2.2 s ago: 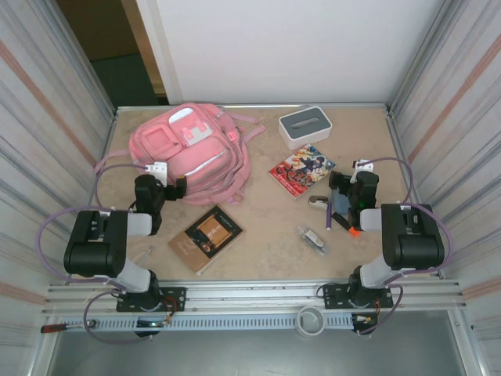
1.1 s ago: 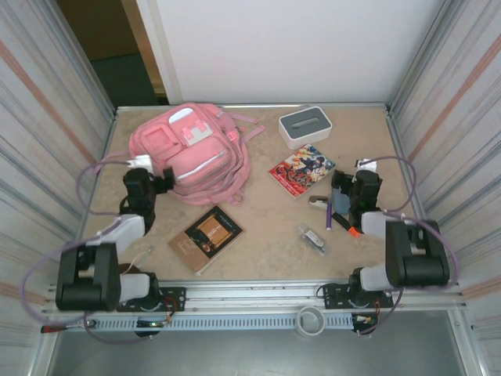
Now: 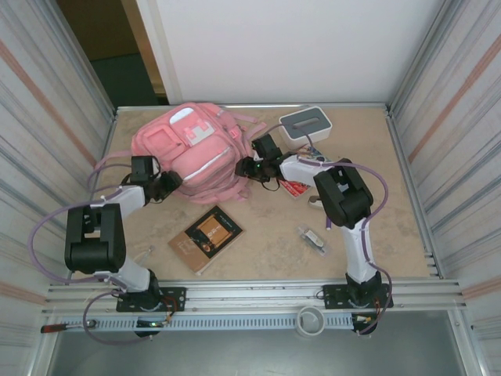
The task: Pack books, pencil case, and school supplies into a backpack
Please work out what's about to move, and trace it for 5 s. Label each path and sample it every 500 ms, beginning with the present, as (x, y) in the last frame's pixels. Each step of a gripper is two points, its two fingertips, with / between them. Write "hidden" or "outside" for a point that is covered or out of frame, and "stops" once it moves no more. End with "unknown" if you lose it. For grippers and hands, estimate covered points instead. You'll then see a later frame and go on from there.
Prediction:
pink backpack: (193, 153) (204, 149) (200, 146) (196, 153) (195, 156) (201, 154) (206, 152) (205, 150) (203, 148) stops
robot's left gripper: (175, 184)/(181, 179) (186, 177)/(192, 172) (155, 156)/(166, 146) (171, 150)/(190, 143) (195, 168)/(216, 170) (173, 200)/(196, 198) (170, 213)/(189, 205) (153, 178)/(170, 168) (170, 185)/(188, 179) (205, 196)/(213, 198) (206, 184)/(212, 186)
robot's right gripper: (237, 168)/(248, 171) (247, 164)/(249, 165) (198, 174)/(207, 175) (240, 144)/(256, 149) (231, 138)/(243, 143) (242, 142)/(242, 142) (247, 132)/(247, 132) (242, 145)/(242, 145) (231, 160)/(231, 160) (226, 155)/(226, 155) (226, 155)/(226, 155)

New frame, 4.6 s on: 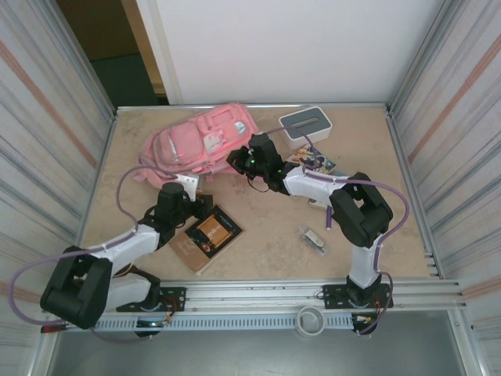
pink backpack: (200, 146) (200, 146) (202, 146) (207, 147) (212, 147) (205, 149) (205, 148) (204, 148) (203, 147) (206, 147) (213, 147)
robot's left gripper: (206, 193)/(213, 195) (207, 181)/(213, 183) (212, 178)/(212, 178) (215, 184)/(215, 184) (218, 188)/(221, 189) (218, 193)/(226, 197) (215, 180)/(224, 183) (216, 174)/(220, 175) (210, 178)/(211, 178) (215, 177)/(215, 178) (224, 177)/(224, 177)
robot's right gripper: (227, 155)/(227, 155) (226, 155)/(226, 155) (227, 155)/(227, 155) (245, 162)/(245, 162) (246, 160)/(246, 160) (238, 154)/(238, 154) (237, 154)/(237, 154) (237, 154)/(237, 154) (233, 157)/(233, 157) (240, 158)/(240, 158) (249, 161)/(249, 161)

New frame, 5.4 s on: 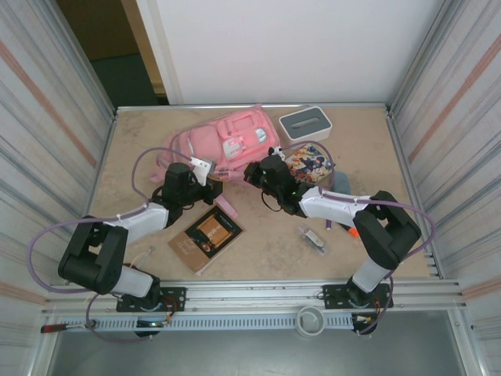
robot's left gripper: (223, 180)/(225, 181) (221, 179)/(226, 181) (222, 180)/(223, 180) (217, 179)/(217, 180) (207, 181)/(208, 181) (209, 184)/(209, 184) (198, 183)/(208, 185) (194, 184)/(208, 188) (197, 175)/(207, 178) (200, 177)/(201, 177) (200, 181)/(201, 181)
robot's right gripper: (248, 164)/(248, 164) (248, 164)/(248, 164) (248, 165)/(248, 165) (247, 164)/(247, 164) (251, 163)/(251, 163) (251, 165)/(251, 165) (246, 160)/(246, 160) (241, 156)/(241, 156) (241, 156)/(241, 156) (243, 158)/(243, 158) (245, 158)/(245, 158)

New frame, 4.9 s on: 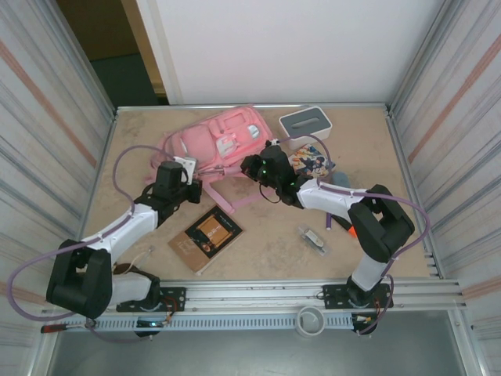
pink backpack: (213, 146) (215, 144) (215, 144) (214, 142) (215, 142) (219, 145) (225, 146) (226, 146) (228, 146) (229, 148) (230, 150)
robot's left gripper: (199, 180)/(200, 180) (201, 182)/(202, 182) (198, 186)/(198, 187) (205, 187)/(206, 187) (219, 185)/(220, 185) (221, 188)/(222, 188) (209, 188)/(210, 188) (212, 188)/(213, 188) (210, 187)/(210, 187) (203, 186)/(204, 186) (213, 187)/(214, 187)
robot's right gripper: (244, 158)/(244, 158) (247, 158)/(247, 158) (252, 154)/(252, 154) (251, 143)/(252, 144) (246, 158)/(260, 167) (236, 166)/(238, 167) (252, 156)/(263, 160) (223, 180)/(239, 163) (230, 177)/(231, 176) (241, 176)/(244, 172) (221, 181)/(231, 165)

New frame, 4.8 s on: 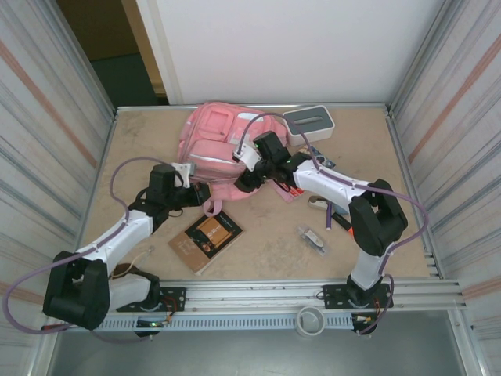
pink backpack: (230, 150) (231, 150) (233, 153) (235, 155) (236, 157) (237, 160) (236, 162) (234, 164) stops
robot's left gripper: (212, 188)/(213, 188) (212, 187)/(213, 187) (198, 184)/(199, 184) (212, 191)/(212, 191) (208, 190)/(209, 190) (199, 191)/(200, 191) (200, 191)/(201, 191) (199, 191)/(200, 191) (180, 179)/(181, 178) (177, 172)/(178, 172) (147, 164)/(161, 155)
robot's right gripper: (236, 178)/(246, 163) (221, 177)/(222, 176) (238, 175)/(238, 175) (224, 181)/(232, 169) (221, 183)/(221, 183) (239, 186)/(239, 186) (226, 188)/(233, 177) (213, 184)/(213, 184) (216, 182)/(216, 181) (216, 184)/(216, 184) (207, 180)/(216, 171)

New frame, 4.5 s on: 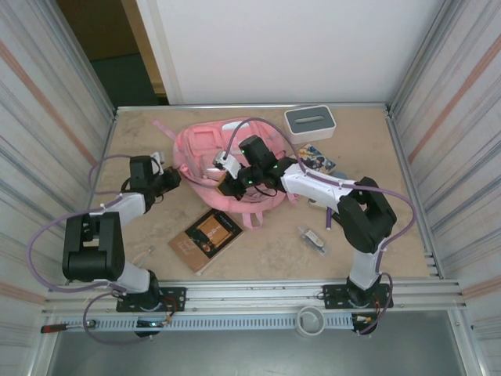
pink backpack: (231, 164) (230, 164) (230, 165) (229, 165) (229, 165) (226, 163) (227, 161) (228, 159) (229, 157) (219, 147) (211, 146)
robot's left gripper: (177, 172)/(178, 172) (147, 164)/(161, 156) (183, 180)/(202, 175) (191, 188)/(208, 183) (192, 187)/(209, 182) (192, 187)/(209, 183) (199, 163)/(222, 173) (217, 154)/(234, 169) (219, 147)/(220, 148) (208, 130)/(209, 131) (188, 155)/(204, 154)
robot's right gripper: (216, 184)/(216, 184) (207, 180)/(215, 171) (258, 162)/(274, 162) (245, 166)/(262, 164) (251, 166)/(269, 165) (256, 161)/(257, 161) (246, 138)/(247, 139) (247, 132)/(248, 133) (266, 122)/(276, 129) (285, 165)/(304, 168) (235, 213)/(253, 208)

